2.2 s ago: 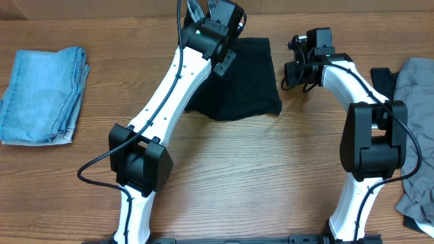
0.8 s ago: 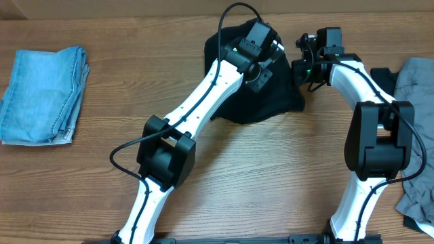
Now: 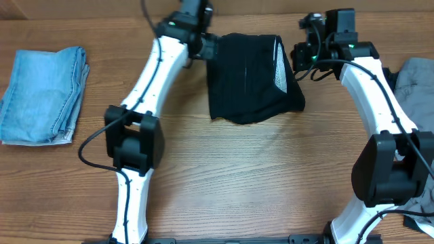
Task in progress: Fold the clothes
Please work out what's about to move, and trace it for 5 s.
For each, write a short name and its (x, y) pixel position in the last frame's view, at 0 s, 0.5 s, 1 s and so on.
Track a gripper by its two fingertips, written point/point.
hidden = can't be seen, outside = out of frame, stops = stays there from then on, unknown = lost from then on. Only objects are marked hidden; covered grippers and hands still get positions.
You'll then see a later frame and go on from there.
robot's left gripper: (196, 50)/(214, 51) (212, 59)/(221, 60) (216, 61)/(226, 63) (213, 69)/(223, 70) (222, 42)/(228, 43) (222, 31)/(235, 34) (221, 59)/(235, 63) (211, 56)/(234, 61) (189, 61)/(215, 64) stops
robot's right gripper: (289, 58)/(289, 58) (271, 78)/(271, 78) (276, 110)/(276, 110) (276, 110)/(276, 110) (276, 110)/(276, 110) (276, 67)/(277, 67) (270, 69)/(270, 69) (276, 65)/(285, 64) (280, 101)/(294, 100) (278, 107)/(293, 110) (280, 102)/(280, 102)

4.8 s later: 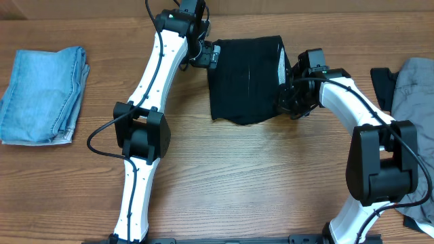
black shorts: (252, 80) (260, 77) (261, 77) (262, 77) (262, 77) (262, 77) (265, 76) (261, 79) (217, 76) (154, 74) (102, 75)
robot's left gripper: (188, 63)/(215, 66) (188, 63)/(215, 66) (187, 63)/(215, 66) (189, 54)/(218, 57) (194, 54)/(222, 56) (208, 64)/(233, 62) (244, 56)/(249, 54) (234, 68)/(234, 68) (192, 47)/(193, 47) (133, 45)/(134, 45) (56, 50)/(57, 50)
robot's right gripper: (274, 109)/(274, 109) (292, 92)/(292, 92) (293, 101)/(293, 101) (286, 78)/(304, 78) (286, 85)/(286, 85) (285, 85)/(285, 85) (285, 85)/(285, 85) (285, 84)/(285, 84) (300, 61)/(300, 61) (301, 70)/(301, 70) (301, 72)/(301, 72)

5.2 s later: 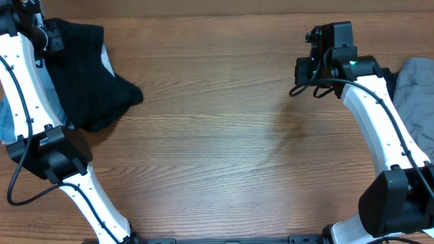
black shorts: (88, 75) (60, 65) (54, 92) (55, 95) (56, 98) (57, 98) (58, 98) (57, 98) (54, 100) stops
robot's left gripper: (49, 47)/(50, 46) (14, 34)/(16, 33) outside/(3, 75) outside (32, 108)/(32, 108) (25, 94)/(25, 93) (12, 81)/(18, 77) (8, 78)/(17, 70) (35, 11)/outside (44, 9)/outside (44, 9)/outside
robot's right gripper: (301, 72)/(301, 72) (301, 74)/(301, 74) (301, 75)/(301, 75) (301, 75)/(301, 75) (301, 72)/(307, 72) (303, 68)/(309, 67) (300, 68)/(311, 67) (295, 61)/(328, 60) (368, 56)/(404, 69) stops

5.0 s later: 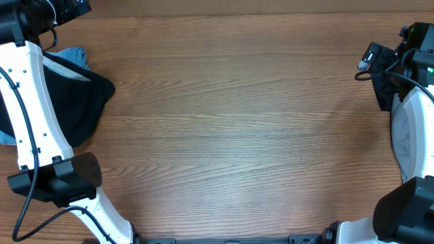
robot's left gripper: (44, 9)/outside (44, 9)/outside (44, 9)/outside (44, 9)/outside (44, 9)/outside (44, 9)/outside (44, 9)/outside (47, 20)/(82, 1) outside/(53, 64) (43, 182)/(99, 166) (68, 134)/(108, 124)
robot's right gripper: (368, 56)/(404, 69) (374, 47)/(426, 55) (363, 194)/(418, 176) (312, 147)/(354, 135) (298, 139)/(335, 130) (295, 143)/(330, 135) stops

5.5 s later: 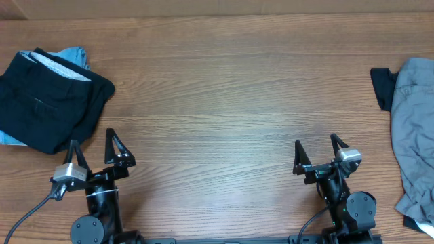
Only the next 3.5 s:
robot's left gripper: (74, 141)/(108, 129) (82, 141)/(116, 131) (97, 149)/(128, 137) (97, 151)/(132, 140) stops

